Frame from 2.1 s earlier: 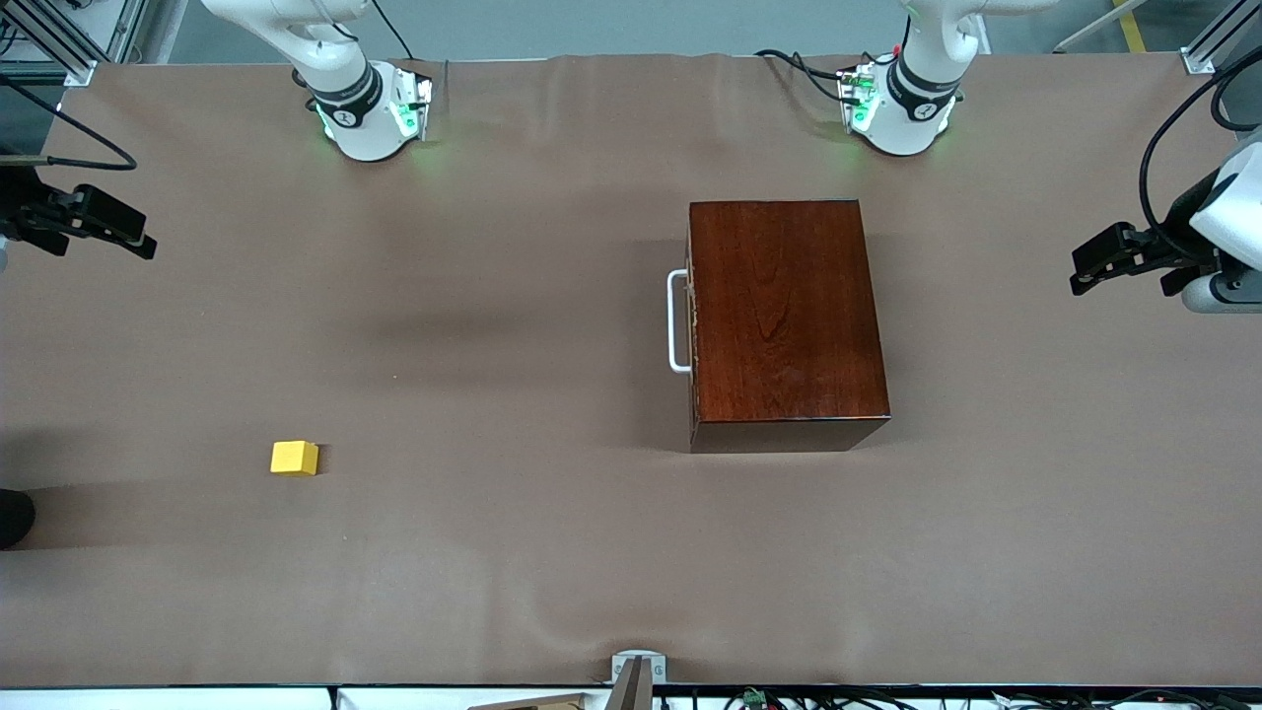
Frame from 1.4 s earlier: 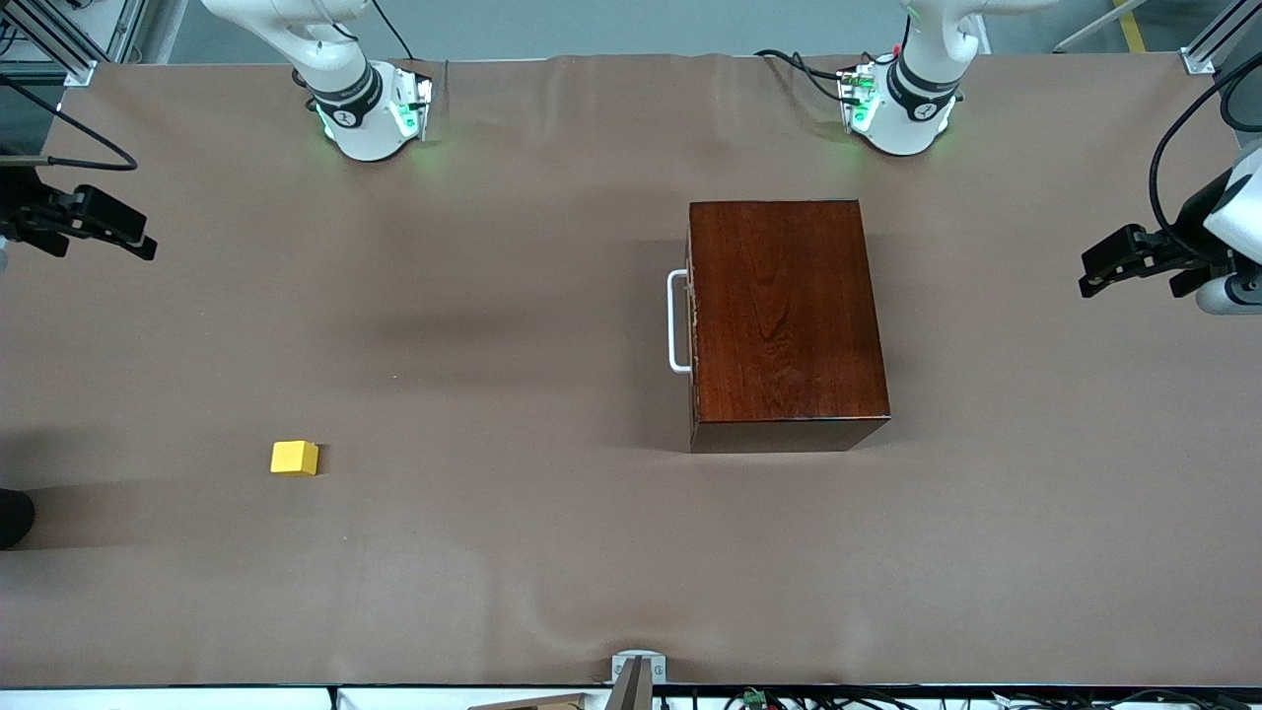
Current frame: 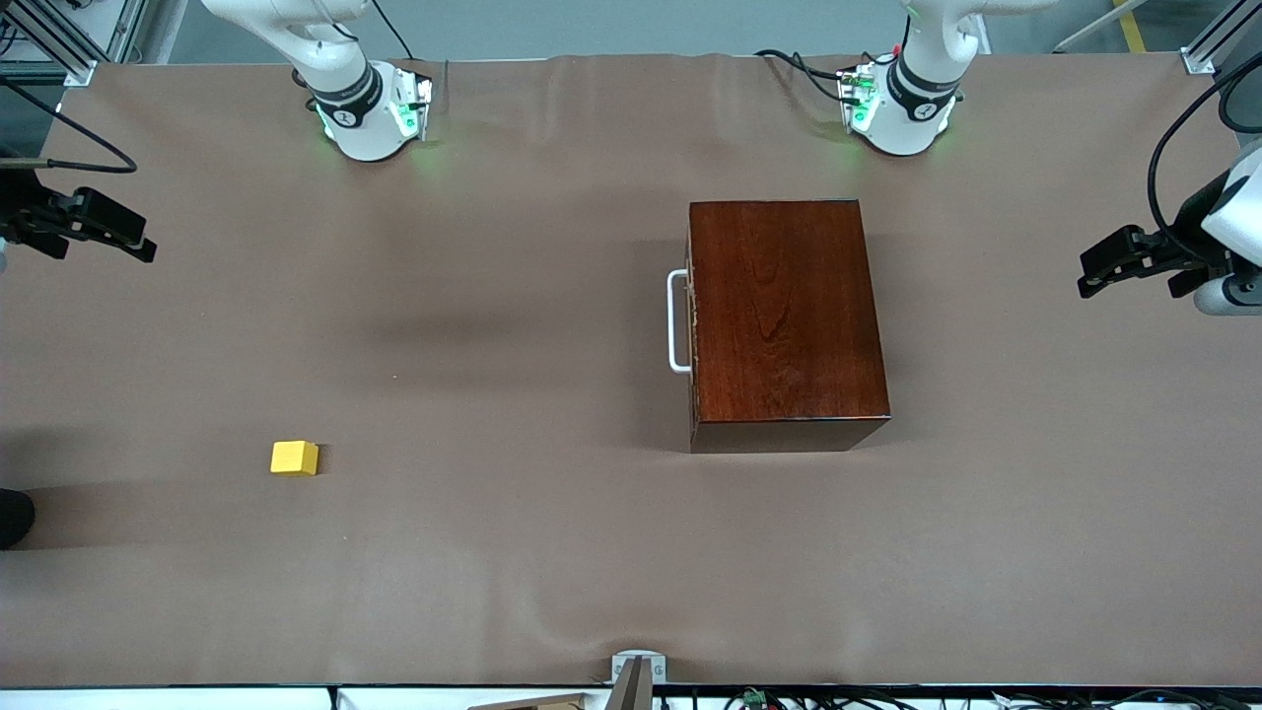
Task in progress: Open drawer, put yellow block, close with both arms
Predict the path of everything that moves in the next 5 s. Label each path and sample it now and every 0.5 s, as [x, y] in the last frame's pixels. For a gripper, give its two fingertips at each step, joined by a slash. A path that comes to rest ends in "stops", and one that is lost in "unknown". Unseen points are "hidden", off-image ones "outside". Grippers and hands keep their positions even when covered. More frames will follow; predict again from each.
wooden drawer with white handle: [771, 325] [771, 325] [771, 325] [771, 325] [771, 325] [771, 325] [771, 325] [768, 325] [751, 325] [729, 325] [723, 325]
robot's left gripper: [1086, 291]/[1170, 290] [974, 287]/[1057, 288] [691, 244]/[766, 242] [590, 260]/[652, 257] [605, 289]/[661, 287] [615, 302]/[669, 299] [623, 309]/[675, 307] [618, 313]/[670, 311] [602, 320]/[655, 319] [572, 320]/[627, 323] [568, 322]/[623, 325]
robot's right gripper: [70, 252]/[151, 255] [77, 253]/[159, 254] [63, 252]/[145, 256] [49, 258]/[129, 265] [54, 268]/[133, 274] [103, 271]/[183, 271] [69, 234]/[153, 235] [83, 254]/[165, 255] [85, 263]/[165, 266] [88, 246]/[167, 250] [77, 241]/[155, 247]

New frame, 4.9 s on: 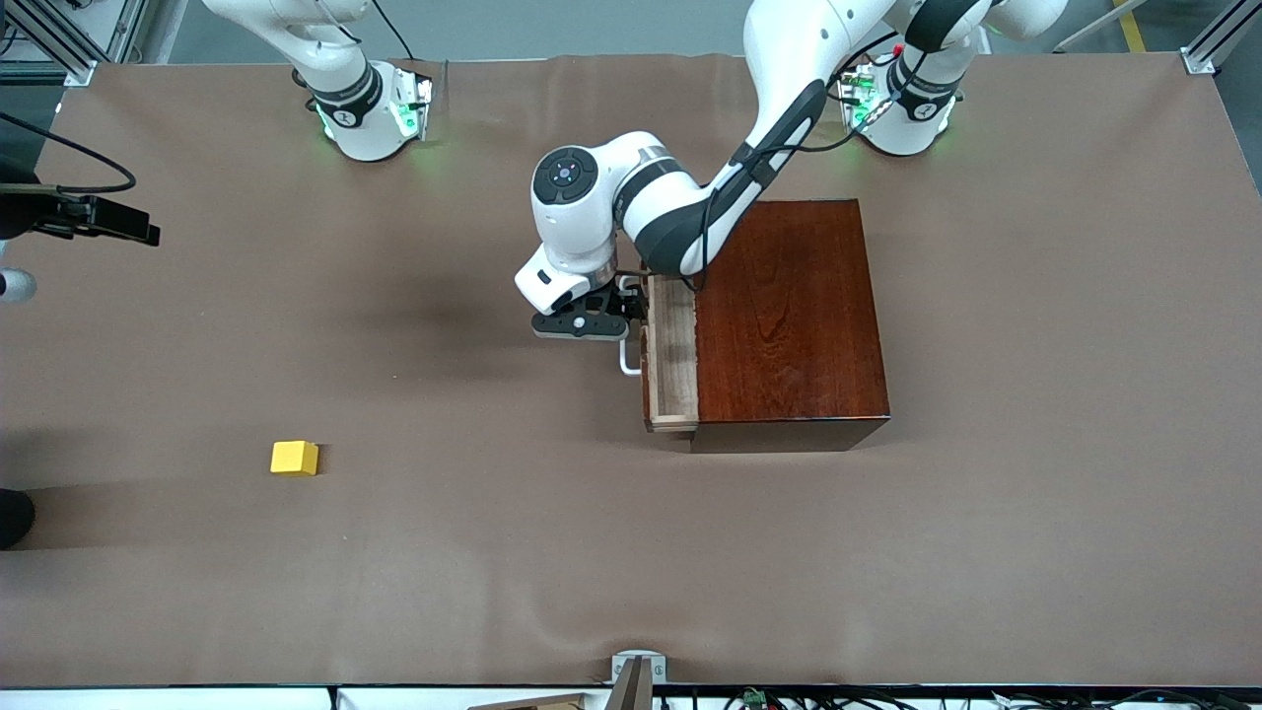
yellow block: [296, 458] [296, 458] [296, 458] [296, 458] [296, 458] [296, 458] [295, 458] [293, 459] [298, 454] [350, 441] [436, 412]
wooden drawer with white handle: [724, 325] [722, 325] [721, 325] [719, 325] [697, 325] [682, 325] stops
robot's left gripper: [569, 322]/[624, 324] [568, 324]/[623, 325] [566, 325]/[621, 325] [563, 325]/[619, 325] [539, 323]/[595, 326] [507, 321]/[564, 328] [544, 340]/[608, 340] [774, 324]/[850, 308] [973, 325]/[1047, 305] [1007, 288]/[1083, 280] [1015, 294]/[1093, 298]
robot's right gripper: [77, 230]/[155, 237] [109, 304]/[181, 310] [150, 363]/[217, 368] [194, 405]/[255, 410] [220, 441]/[273, 442] [244, 454]/[295, 456] [259, 461]/[308, 462] [277, 459]/[307, 460] [282, 459]/[312, 455] [334, 454]/[360, 429] [461, 431]/[468, 395]

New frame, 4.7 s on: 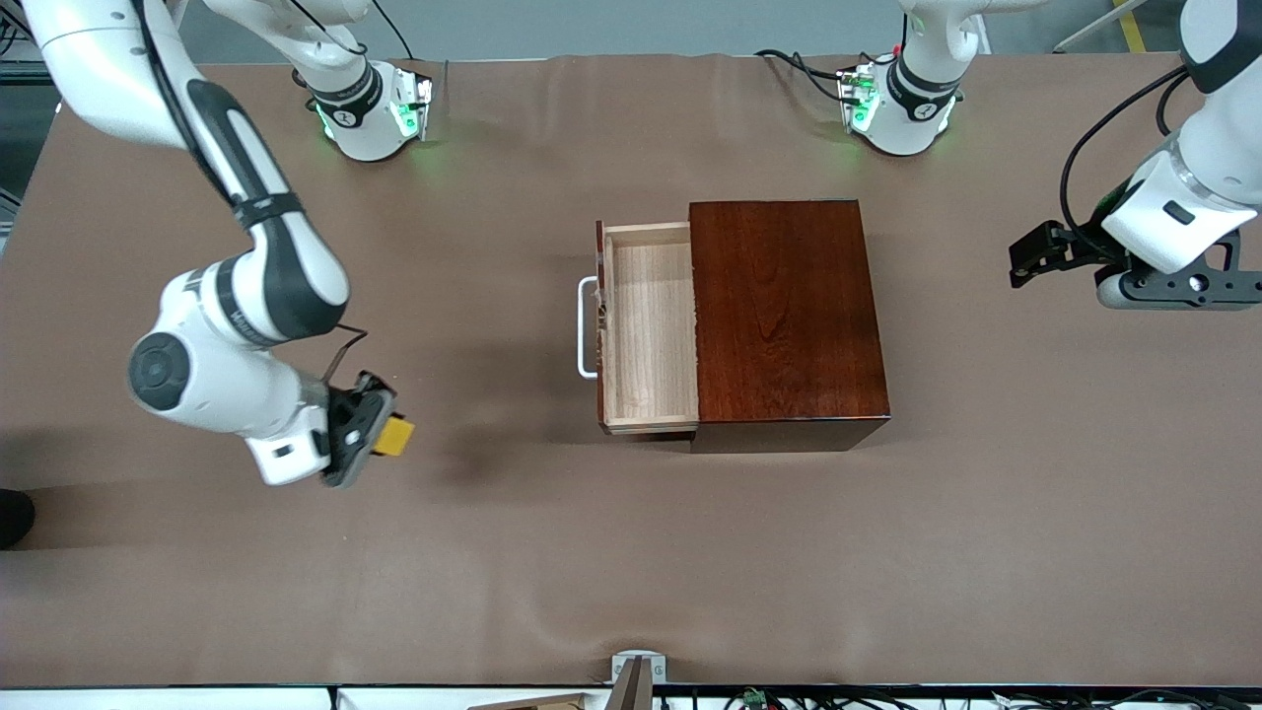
yellow block: [388, 434] [471, 396] [554, 358] [627, 325] [638, 322] [650, 319] stops
robot's left gripper: [1017, 282]/[1095, 283] [1008, 299]/[1086, 304] [1012, 306]/[1089, 310] [1014, 313]/[1090, 317] [1014, 313]/[1091, 317] [1012, 313]/[1089, 317] [1012, 313]/[1089, 317] [1011, 313]/[1088, 317] [988, 307]/[1068, 317] [916, 284]/[997, 305] [707, 170]/[770, 213]
robot's right gripper: [382, 448]/[398, 416] [519, 407]/[520, 371] [590, 357]/[585, 324] [634, 341]/[630, 310] [650, 341]/[644, 311] [657, 334]/[652, 303] [652, 339]/[647, 287] [611, 347]/[608, 291] [467, 408]/[486, 346] [303, 434]/[349, 376] [244, 393]/[313, 351]

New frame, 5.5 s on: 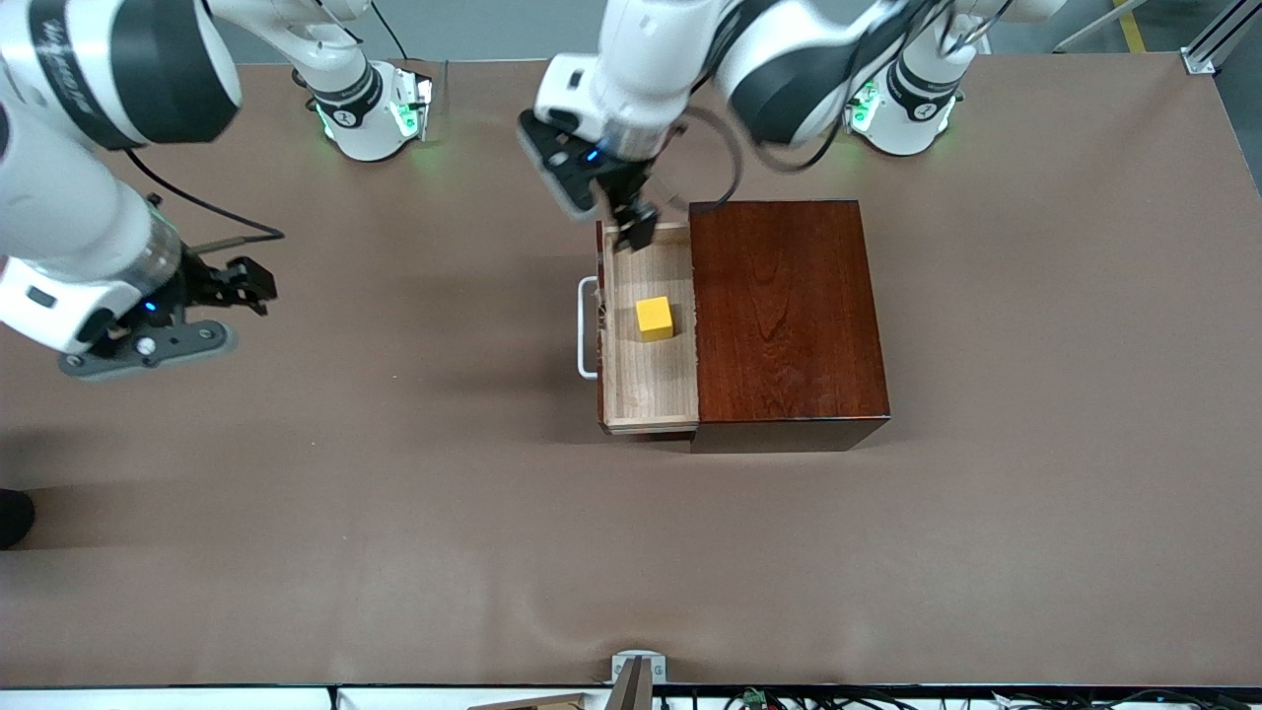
yellow block: [655, 318] [655, 318] [655, 318] [655, 318] [659, 318] [692, 318] hidden hidden hidden hidden hidden
wooden drawer with white handle: [682, 325] [682, 325] [682, 325] [682, 325] [688, 325] [732, 325] [759, 325] [771, 325] stops
robot's left gripper: [579, 193]/[616, 248] [548, 260]/[560, 316] [560, 284]/[568, 337] [582, 292]/[586, 345] [589, 290]/[592, 342] [634, 287]/[638, 340] [679, 283]/[685, 337] [669, 285]/[681, 338] [633, 289]/[677, 326] [723, 299]/[792, 322] [822, 282]/[906, 279]
robot's right gripper: [174, 323]/[259, 305] [147, 276]/[230, 270] [134, 247]/[214, 248] [107, 242]/[182, 245] [71, 230]/[154, 223] [74, 243]/[158, 235] [95, 242]/[175, 232] [116, 228]/[192, 217] [133, 234]/[208, 222] stops

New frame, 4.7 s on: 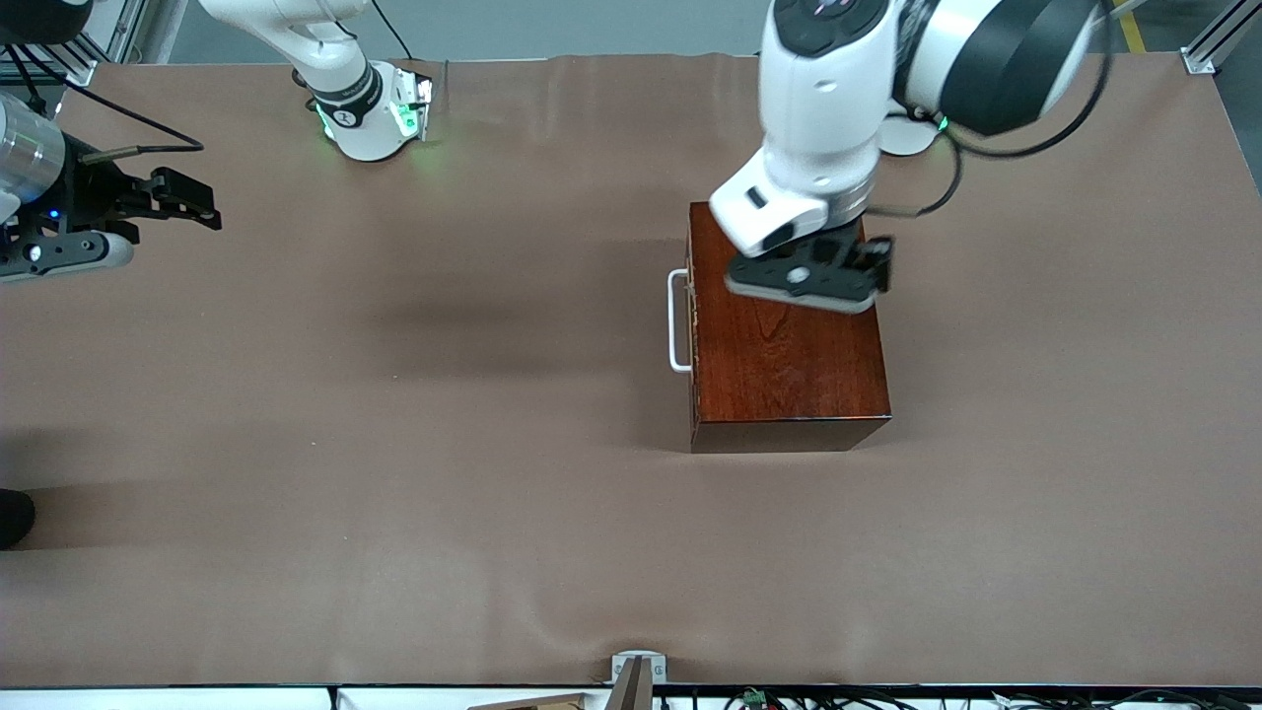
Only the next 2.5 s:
robot's left gripper: [771, 288]/[851, 300] [889, 295]/[971, 284] [982, 309]/[1057, 295] [1016, 288]/[1094, 290] stops

